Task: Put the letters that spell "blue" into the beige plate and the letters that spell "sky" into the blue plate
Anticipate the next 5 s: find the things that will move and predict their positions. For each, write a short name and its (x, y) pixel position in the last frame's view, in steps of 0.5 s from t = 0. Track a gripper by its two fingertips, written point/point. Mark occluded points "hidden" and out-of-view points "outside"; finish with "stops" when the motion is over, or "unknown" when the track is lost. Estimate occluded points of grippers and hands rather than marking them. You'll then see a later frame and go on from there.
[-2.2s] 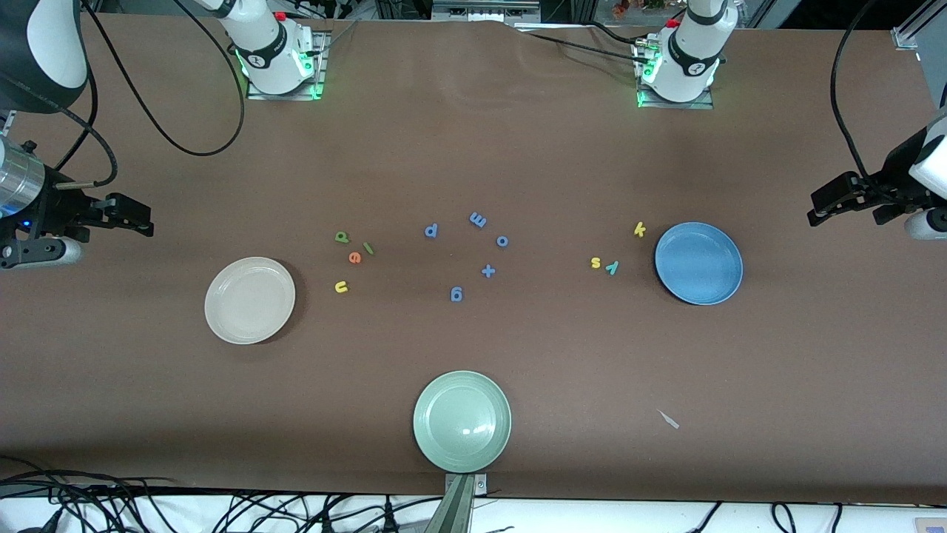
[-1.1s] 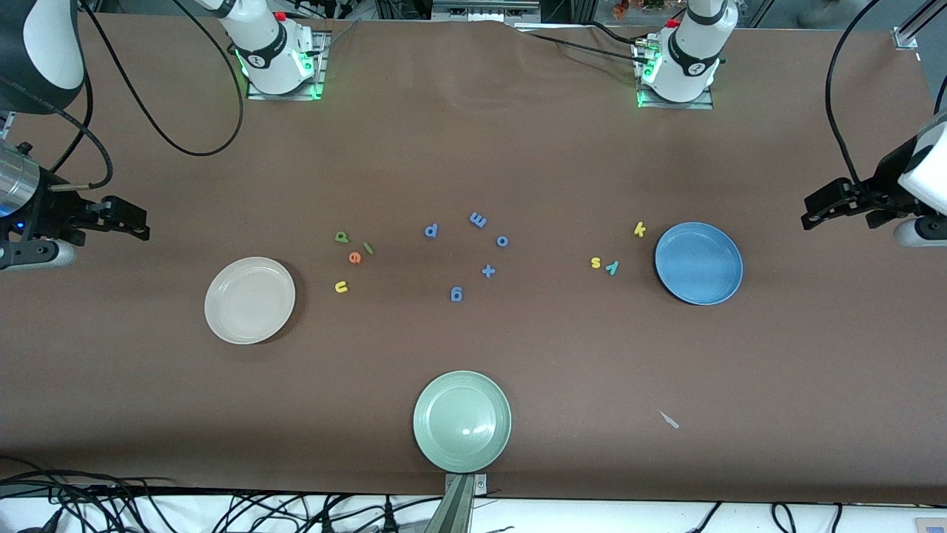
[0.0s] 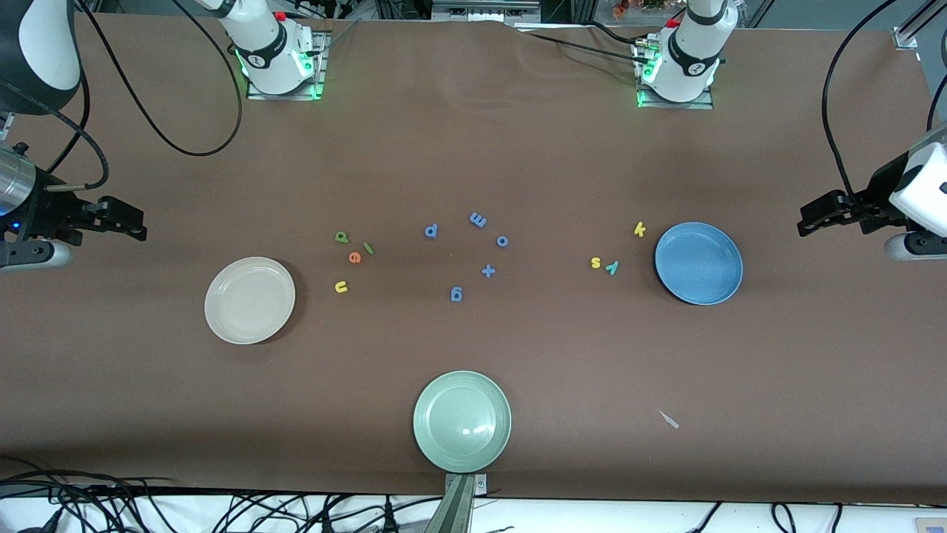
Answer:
robot's left gripper: (801, 230)/(859, 228) (798, 232)/(856, 230) (794, 234)/(851, 232) (797, 235)/(854, 233) (802, 235)/(859, 232) (800, 235)/(857, 231) (800, 235)/(857, 231) (799, 234)/(856, 230) (772, 242)/(826, 235) (665, 275)/(708, 264) (618, 265)/(648, 262)
robot's right gripper: (84, 241)/(143, 236) (83, 240)/(141, 236) (85, 241)/(143, 236) (83, 241)/(140, 236) (80, 240)/(137, 237) (78, 240)/(136, 237) (79, 240)/(136, 237) (80, 240)/(137, 237) (81, 241)/(138, 237) (110, 240)/(165, 234) (220, 262)/(266, 259)

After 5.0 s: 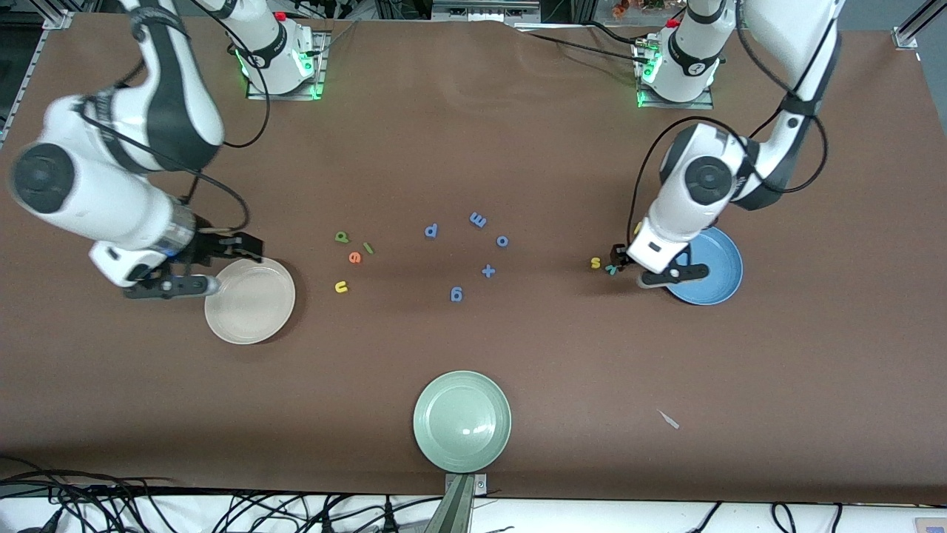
green letter b: (342, 237) (342, 237) (342, 237) (342, 237) (342, 237) (342, 238) (342, 240) (339, 240) (300, 254) (253, 272) hidden
robot's left gripper: (620, 267)/(651, 263) (611, 262)/(641, 266) (607, 261)/(634, 267) (602, 261)/(627, 267) (607, 262)/(631, 269) (606, 262)/(628, 268) (604, 262)/(625, 268) (603, 264)/(622, 270) (608, 267)/(618, 270) (629, 273)/(640, 276) (680, 272)/(691, 274)
robot's right gripper: (211, 262)/(258, 258) (272, 264)/(315, 263) (295, 254)/(335, 253) (308, 242)/(346, 239) (320, 236)/(357, 233) (321, 240)/(356, 238) (324, 239)/(351, 237) (332, 240)/(345, 239) (301, 249)/(313, 248) (238, 275)/(252, 272) (239, 285)/(267, 279)

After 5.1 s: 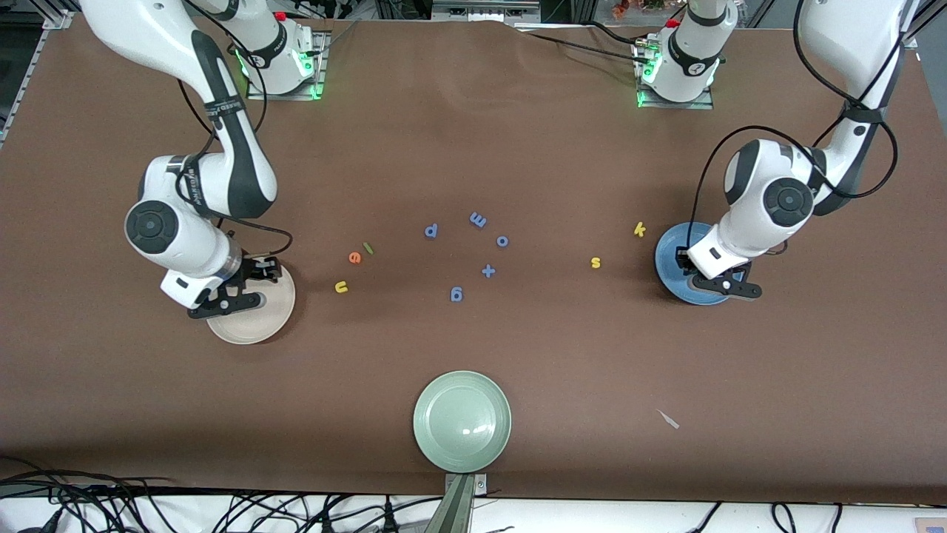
robot's left gripper: (686, 271)/(697, 273) (692, 258)/(703, 260) (682, 261)/(712, 266) (629, 260)/(666, 262) (585, 255)/(613, 255) (582, 255)/(603, 254) (582, 255)/(603, 255) (585, 259)/(603, 260) (587, 261)/(603, 261) (592, 263)/(601, 263) (613, 267)/(623, 267)
robot's right gripper: (245, 285)/(274, 280) (304, 296)/(333, 294) (328, 302)/(358, 300) (326, 291)/(355, 289) (327, 284)/(350, 284) (328, 284)/(348, 283) (329, 288)/(348, 287) (331, 291)/(342, 289) (324, 291)/(335, 290) (289, 298)/(300, 296) (257, 293)/(274, 290)

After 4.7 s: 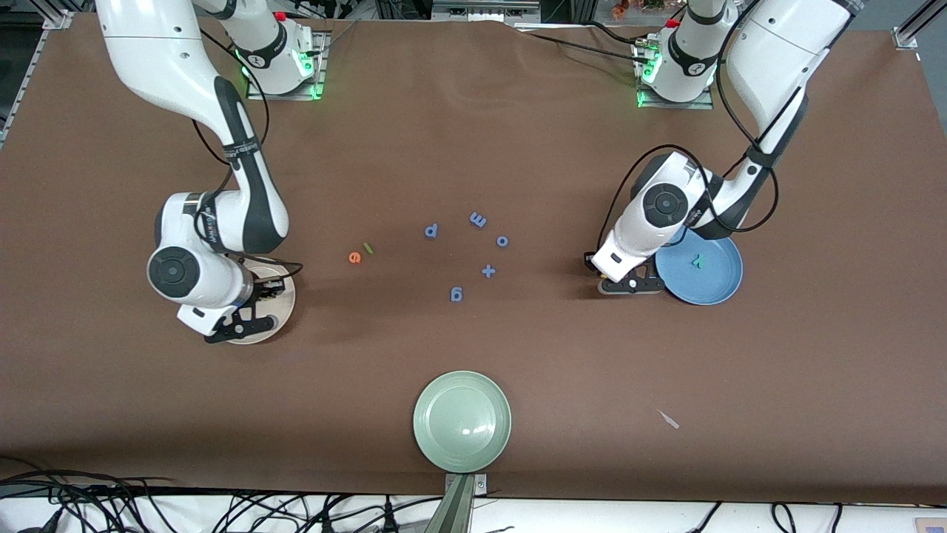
robot's left gripper: (599, 270)/(608, 270) (635, 270)/(645, 270) (677, 267)/(686, 267) (668, 254)/(696, 254) (633, 243)/(663, 240) (625, 233)/(649, 234) (635, 235)/(659, 240) (626, 231)/(649, 237) stops
robot's right gripper: (260, 297)/(272, 295) (262, 293)/(283, 289) (325, 275)/(350, 275) (344, 263)/(369, 265) (345, 261)/(370, 262) (336, 262)/(361, 263) (337, 260)/(361, 262) (342, 260)/(359, 261) (346, 261)/(357, 262) (307, 271)/(319, 271) (268, 278)/(282, 276)

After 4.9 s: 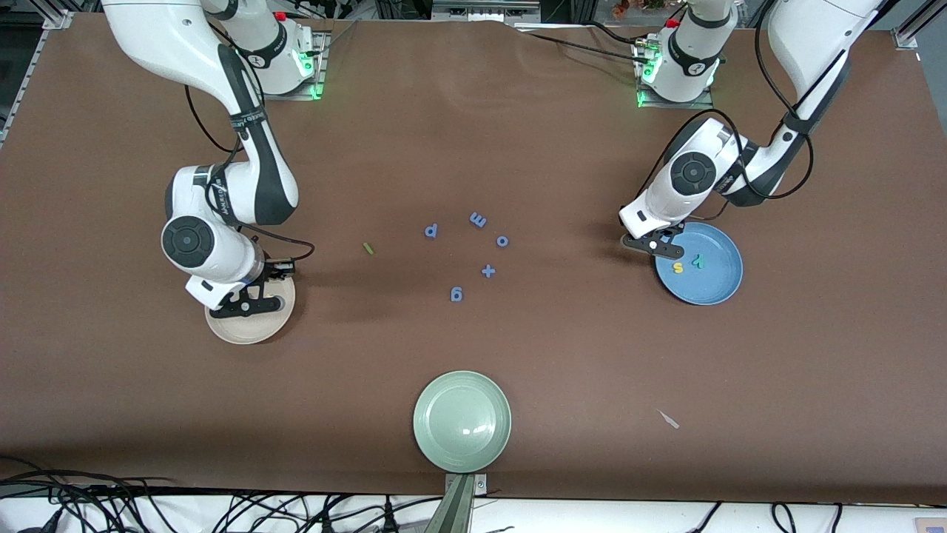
green letter l: (368, 247) (368, 247) (368, 247) (368, 247) hidden hidden hidden hidden hidden (272, 281) (272, 281)
robot's left gripper: (631, 228)/(651, 233) (631, 227)/(650, 232) (629, 226)/(648, 231) (631, 227)/(647, 231) (633, 228)/(644, 231) (641, 232)/(650, 234) (637, 228)/(646, 230) (680, 237)/(690, 238) (704, 242)/(714, 243) (688, 237)/(712, 241) (715, 247)/(752, 248)
robot's right gripper: (268, 278)/(281, 277) (265, 278)/(284, 276) (291, 272)/(313, 271) (351, 252)/(373, 254) (356, 247)/(377, 249) (355, 246)/(375, 248) (361, 247)/(370, 248) (352, 250)/(356, 250) (298, 260)/(302, 260) (260, 266)/(266, 266) (250, 273)/(271, 270)

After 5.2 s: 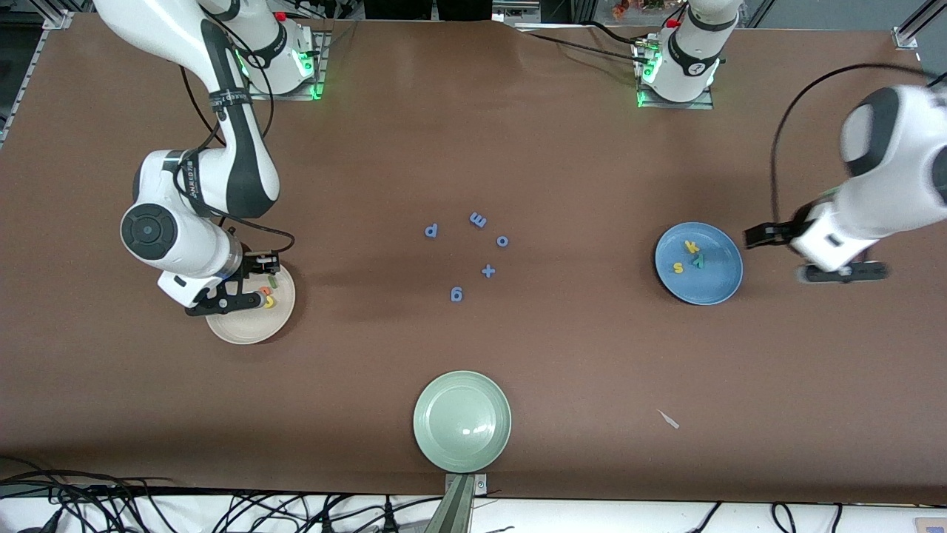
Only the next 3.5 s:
robot's left gripper: (748, 243)/(794, 241) (877, 218)/(934, 207) (891, 202)/outside (856, 196)/(921, 190) (848, 187)/(913, 184) (841, 191)/(906, 188) (832, 189)/(894, 191) (822, 198)/(884, 199)
robot's right gripper: (248, 274)/(271, 271) (221, 257)/(264, 251) (139, 238)/(195, 232) (102, 214)/(159, 208) (91, 186)/(148, 183) (74, 184)/(135, 183) (58, 181)/(122, 180) (58, 179)/(122, 179)

